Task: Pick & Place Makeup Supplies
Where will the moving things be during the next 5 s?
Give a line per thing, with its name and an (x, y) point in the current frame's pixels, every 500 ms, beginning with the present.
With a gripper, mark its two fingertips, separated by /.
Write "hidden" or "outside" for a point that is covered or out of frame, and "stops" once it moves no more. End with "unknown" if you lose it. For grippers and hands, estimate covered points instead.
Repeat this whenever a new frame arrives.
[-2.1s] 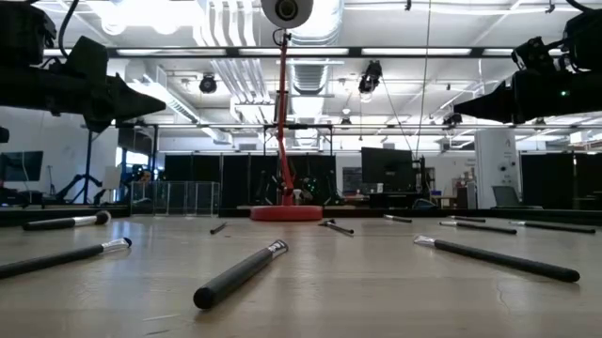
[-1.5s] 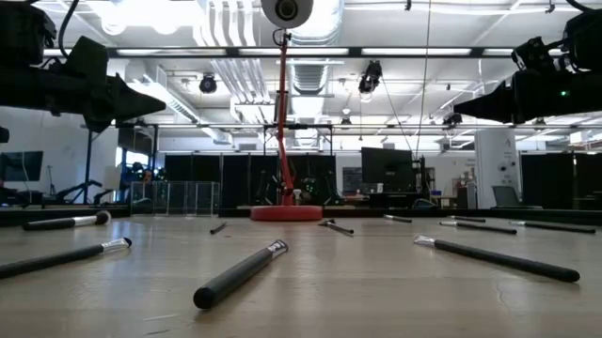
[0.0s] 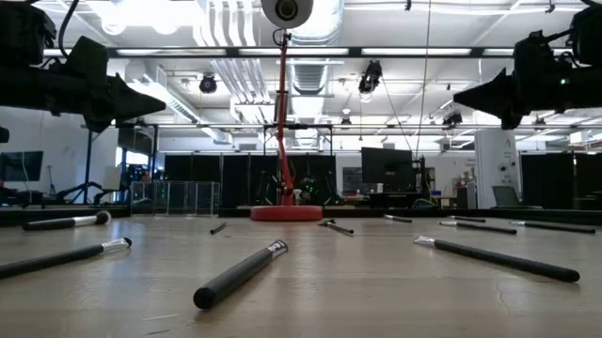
slim black makeup brush: (479, 226) (479, 226) (479, 226) (480, 226) (480, 226) (446, 204) (387, 167) (329, 129) (279, 96) (268, 82) (261, 81)
robot's left gripper: (163, 119)/(163, 119) (163, 119)/(163, 119) (163, 119)/(163, 119) (163, 118)/(163, 118) (164, 116)/(164, 116) (164, 119)/(164, 119) (167, 120)/(167, 120) (185, 101)/(185, 100) (237, 79)/(235, 65) (281, 51)/(279, 35) (283, 46)/(283, 45)
robot's right gripper: (454, 98)/(454, 98) (441, 87)/(441, 87) (439, 139)/(439, 139) (450, 202)/(453, 202) (433, 221)/(442, 222) (435, 227)/(435, 227) (389, 185)/(389, 185) (314, 91)/(314, 91) (270, 50)/(270, 50) (266, 22)/(266, 22) (271, 28)/(271, 29)

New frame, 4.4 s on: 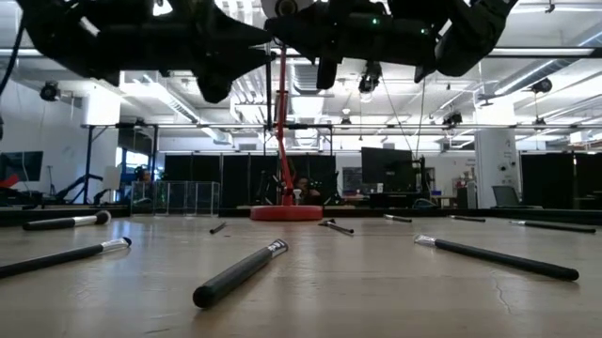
slim black makeup brush: (269, 84) (263, 74) (252, 111) (209, 127) (173, 141) (166, 149) (159, 160) (151, 174) (150, 177) (148, 185) (147, 190)
robot's left gripper: (274, 53)/(272, 38) (286, 44)/(286, 41) (271, 91)/(271, 91) (227, 117)/(227, 116) (176, 127)/(177, 127) (169, 133)/(170, 133) (158, 129)/(159, 129) (155, 150)/(156, 150) (156, 155)/(159, 156) (162, 153)/(163, 153) (201, 142)/(201, 142)
robot's right gripper: (266, 24)/(266, 24) (269, 26)/(269, 26) (297, 60)/(299, 66) (352, 92)/(352, 92) (370, 96)/(370, 96) (363, 81)/(363, 81) stops

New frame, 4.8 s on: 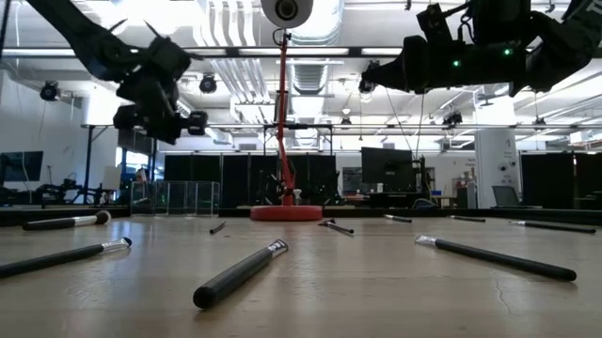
slim black makeup brush: (468, 219) (468, 219) (468, 219) (468, 219) (468, 219) (468, 219) (468, 218) (469, 218) (469, 217) (435, 191) (391, 141)
robot's left gripper: (174, 140)/(174, 140) (222, 149)/(222, 149) (233, 162)/(233, 162) (236, 174)/(236, 174) (246, 168)/(246, 168) (246, 170)/(246, 170) (243, 177)/(243, 177) (240, 182)/(240, 182) (236, 184)/(236, 184) (238, 183)/(238, 182) (262, 114)/(262, 106)
robot's right gripper: (361, 77)/(362, 77) (351, 94)/(351, 94) (394, 161)/(394, 161) (447, 192)/(449, 192) (445, 190)/(455, 191) (441, 208)/(451, 208) (444, 217)/(450, 217) (443, 222)/(447, 221) (443, 222)/(443, 222) (415, 184)/(415, 184) (375, 122)/(375, 122)

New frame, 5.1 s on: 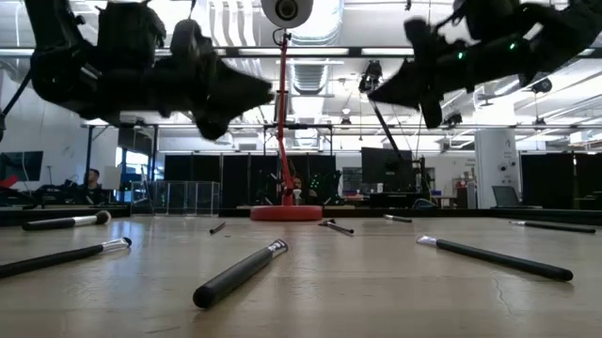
slim black makeup brush: (382, 120) (344, 58) (322, 46) (297, 69) (322, 218) (331, 231) (340, 243) (346, 238) (353, 234) (323, 128) (300, 56)
robot's left gripper: (272, 94)/(271, 84) (304, 65)/(303, 54) (309, 55)/(308, 45) (308, 54)/(307, 43) (306, 67)/(306, 67) (255, 170)/(255, 169) (234, 178)/(230, 176) (229, 186)/(225, 183) (243, 165)/(241, 161) (235, 95)/(232, 88) (268, 27)/(266, 18)
robot's right gripper: (367, 96)/(367, 96) (335, 19)/(335, 19) (292, 19)/(292, 19) (298, 6)/(298, 6) (300, 28)/(300, 29) (352, 139)/(353, 140) (356, 191)/(356, 196) (350, 256)/(351, 252) (357, 240)/(357, 239) (318, 123)/(319, 123) (298, 49)/(298, 49)

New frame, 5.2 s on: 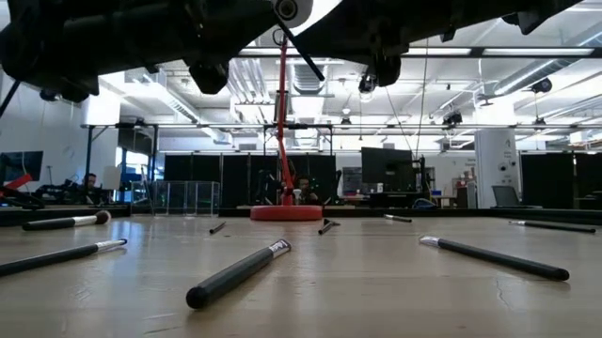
slim black makeup brush: (296, 43) (295, 41) (268, 64) (197, 108) (165, 137) (155, 162) (153, 174) (153, 182) (152, 187) stops
robot's left gripper: (273, 17)/(271, 8) (276, 5)/outside (263, 39)/(263, 38) (194, 95)/(195, 95) (163, 124)/(164, 124) (156, 144)/(157, 144) (153, 153)/(156, 154) (154, 147)/(159, 148) (193, 138)/(193, 138) (202, 137)/(202, 137) (210, 154)/(210, 154)
robot's right gripper: (297, 44)/(297, 45) (296, 41)/(296, 41) (305, 65)/(310, 70) (314, 84)/(316, 85) (317, 90)/(318, 90) (318, 90)/(318, 91) (318, 91)/(318, 91) (318, 92)/(319, 92) (338, 102)/(338, 102) (376, 151)/(376, 151) (387, 162)/(392, 165)

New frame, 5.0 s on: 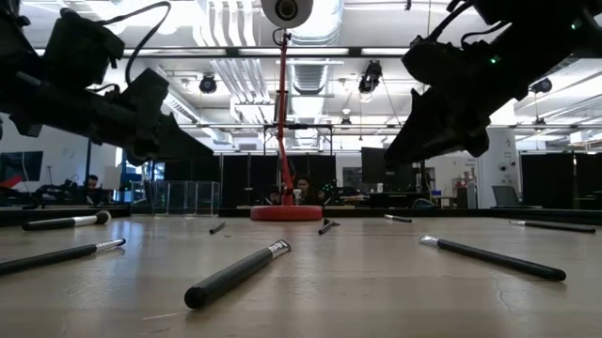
black brush with silver ferrule: (493, 258) (493, 258) (458, 252) (382, 255) (372, 255) (370, 255) (362, 249) (351, 235) (339, 220) (322, 195) (306, 151)
thick black makeup brush: (238, 273) (238, 273) (238, 273) (238, 273) (238, 273) (238, 273) (215, 272) (157, 268) (100, 264) (73, 258) (74, 257)
robot's left gripper: (210, 154)/(210, 154) (220, 173)/(220, 173) (226, 180)/(226, 180) (226, 180)/(226, 180) (226, 181)/(226, 181) (226, 181)/(226, 181) (226, 181)/(226, 181) (228, 180)/(228, 180) (259, 176)/(259, 175) (291, 142)/(291, 130) (314, 162)/(316, 152)
robot's right gripper: (387, 162)/(392, 165) (418, 220)/(429, 224) (417, 242)/(427, 242) (407, 230)/(410, 229) (404, 224)/(400, 220) (420, 236)/(404, 234) (430, 255)/(418, 251) (416, 253)/(416, 253) (418, 214)/(418, 214) (400, 192)/(400, 192) (358, 143)/(358, 143)

